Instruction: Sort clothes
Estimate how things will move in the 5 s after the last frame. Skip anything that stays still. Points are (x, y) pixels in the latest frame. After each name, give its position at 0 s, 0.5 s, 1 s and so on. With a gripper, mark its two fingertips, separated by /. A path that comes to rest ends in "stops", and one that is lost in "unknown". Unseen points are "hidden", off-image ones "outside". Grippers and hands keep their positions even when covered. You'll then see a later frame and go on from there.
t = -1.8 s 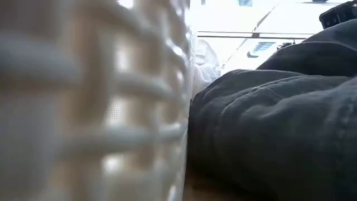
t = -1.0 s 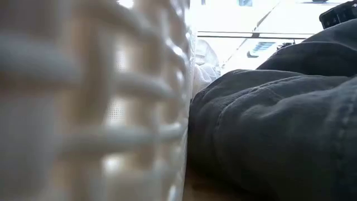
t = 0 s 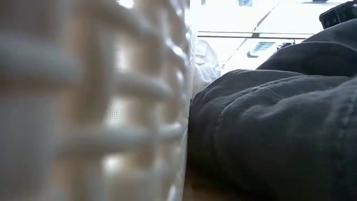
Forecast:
white woven plastic basket: (94, 98) (94, 98) (86, 98) stops
dark green garment: hidden hidden hidden hidden hidden hidden hidden hidden hidden (251, 43) (273, 15)

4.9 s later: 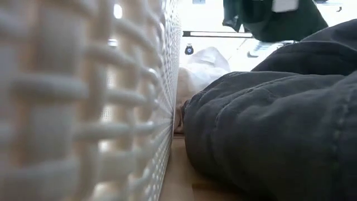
white gauzy cloth: (202, 92) (202, 92) (202, 92) (202, 92) (202, 92) (202, 92) (198, 80) (198, 62) (225, 50) (251, 39) (255, 36)
black robot gripper: outside outside outside outside (203, 25)/(211, 34) (203, 53)/(217, 55) outside outside outside outside outside

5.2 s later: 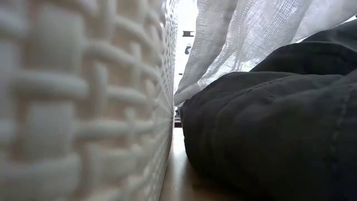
white gauzy cloth: (254, 36) (254, 36) (253, 35) (245, 31) hidden hidden hidden hidden hidden hidden hidden
dark grey pants: (282, 121) (282, 121) (282, 121) (282, 121) (282, 121) (282, 121) (282, 121) (282, 121) (282, 125) (276, 98) (220, 52)

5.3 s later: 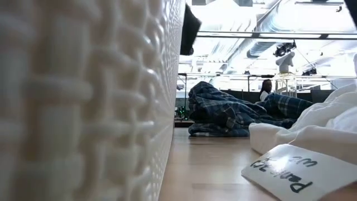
blue plaid garment: (245, 113) (245, 113) (245, 113) (245, 113) (245, 113) (245, 113) (247, 113) (243, 106) (215, 78) (190, 53) hidden
black robot gripper: outside outside outside outside outside (228, 83)/(239, 84) (240, 114)/(246, 117) (238, 105)/(242, 106) (224, 73)/(229, 74) outside outside

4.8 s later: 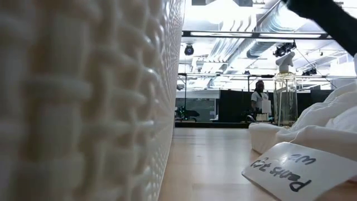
blue plaid garment: hidden (176, 106) (192, 81) (202, 66) (196, 68) (190, 75) (183, 81) (180, 85) stops
beige fabric bin: hidden hidden (176, 92) (176, 92) (170, 92) (164, 93) (157, 94) (153, 95) stops
purple bottle: hidden (180, 102) (196, 102) (208, 102) stops
black robot gripper: outside (165, 61)/(168, 63) (166, 63)/(170, 64) (162, 64)/(167, 65) (160, 59)/(164, 57) (178, 47)/(181, 36) (195, 35)/(197, 15) (203, 37)/(204, 26) (196, 55)/(198, 73) (187, 55)/(190, 78) (178, 55)/(181, 83)

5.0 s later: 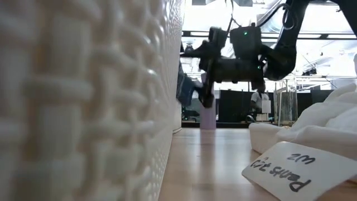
blue plaid garment: (181, 85) (187, 14) hidden hidden hidden hidden hidden hidden hidden hidden hidden
black robot gripper: (178, 55)/(181, 83) (180, 3)/(181, 7) outside outside outside outside outside outside outside outside outside

